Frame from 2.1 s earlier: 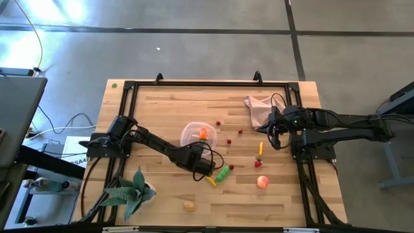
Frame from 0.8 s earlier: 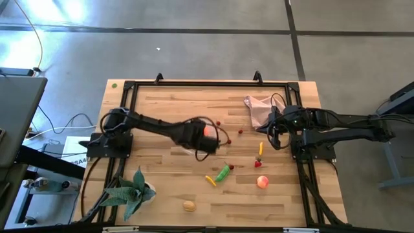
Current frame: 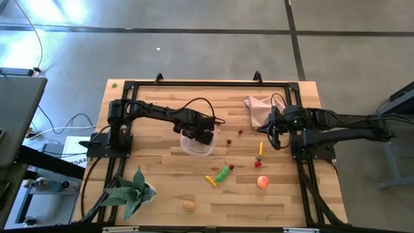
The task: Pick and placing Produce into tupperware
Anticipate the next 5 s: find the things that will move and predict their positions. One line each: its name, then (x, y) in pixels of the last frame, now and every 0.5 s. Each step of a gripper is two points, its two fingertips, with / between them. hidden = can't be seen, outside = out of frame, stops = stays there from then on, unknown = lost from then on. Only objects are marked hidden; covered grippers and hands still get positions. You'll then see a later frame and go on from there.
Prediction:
robot's left gripper: (193, 136)/(198, 138) (192, 136)/(198, 139) (194, 134)/(199, 137) (184, 157)/(188, 161) (184, 190)/(184, 194) (185, 202)/(185, 203) (190, 208)/(190, 209) (191, 207)/(191, 208) (189, 203)/(189, 206) (190, 203)/(189, 212) (185, 201)/(185, 210)

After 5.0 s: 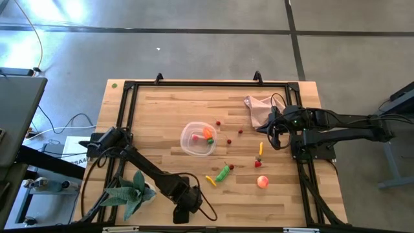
robot's left gripper: (185, 201)/(185, 210) (186, 198)/(186, 207) (184, 194)/(184, 205) (186, 194)/(185, 206) (190, 191)/(187, 204) (194, 194)/(189, 206) (194, 196)/(187, 207) (195, 196)/(187, 206) (196, 196)/(188, 206) (194, 199)/(189, 206) (197, 195)/(192, 202)

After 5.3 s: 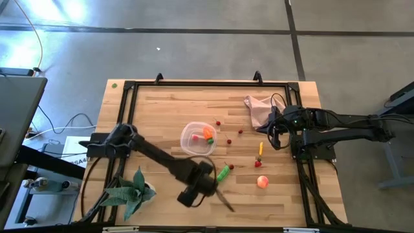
robot's left gripper: (202, 184)/(197, 192) (205, 149)/(202, 157) (205, 137)/(203, 144) (203, 141)/(201, 148) (201, 141)/(199, 149) (200, 140)/(197, 150) (202, 135)/(199, 145) (201, 123)/(199, 136) (185, 118)/(185, 130) (173, 123)/(172, 135) (171, 132)/(170, 140)

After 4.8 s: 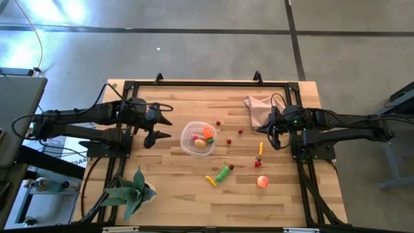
robot's left gripper: (172, 126)/(171, 136) (165, 137)/(164, 143) stops
robot's right gripper: (256, 131)/(256, 131) (256, 131)/(256, 131) (256, 131)/(256, 131) (256, 130)/(256, 130) (251, 116)/(251, 115) (260, 80)/(260, 80) (236, 89)/(236, 89) (222, 120)/(223, 118) (217, 121)/(221, 117) (215, 123)/(219, 119) (216, 126)/(221, 122)

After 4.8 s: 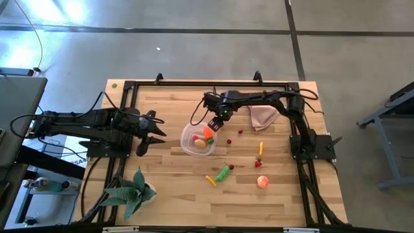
robot's right gripper: (218, 125)/(222, 121) (215, 124)/(219, 120) (216, 123)/(220, 119) (215, 124)/(219, 119) (215, 125)/(219, 120) (215, 125)/(218, 120) (215, 124)/(218, 121) (215, 123)/(217, 121) (216, 119)/(217, 116) (214, 112)/(215, 110) (194, 134)/(195, 132)

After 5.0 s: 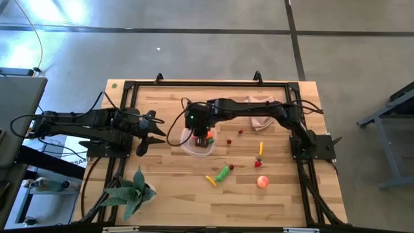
robot's right gripper: (194, 134)/(195, 132) (198, 136)/(198, 133) (199, 136)/(199, 134) (199, 136)/(199, 133) (199, 137)/(199, 134) (200, 137)/(200, 134) (200, 138)/(200, 133) (207, 131)/(207, 125) (226, 129)/(228, 124) (229, 138)/(232, 135) (229, 143)/(233, 140)

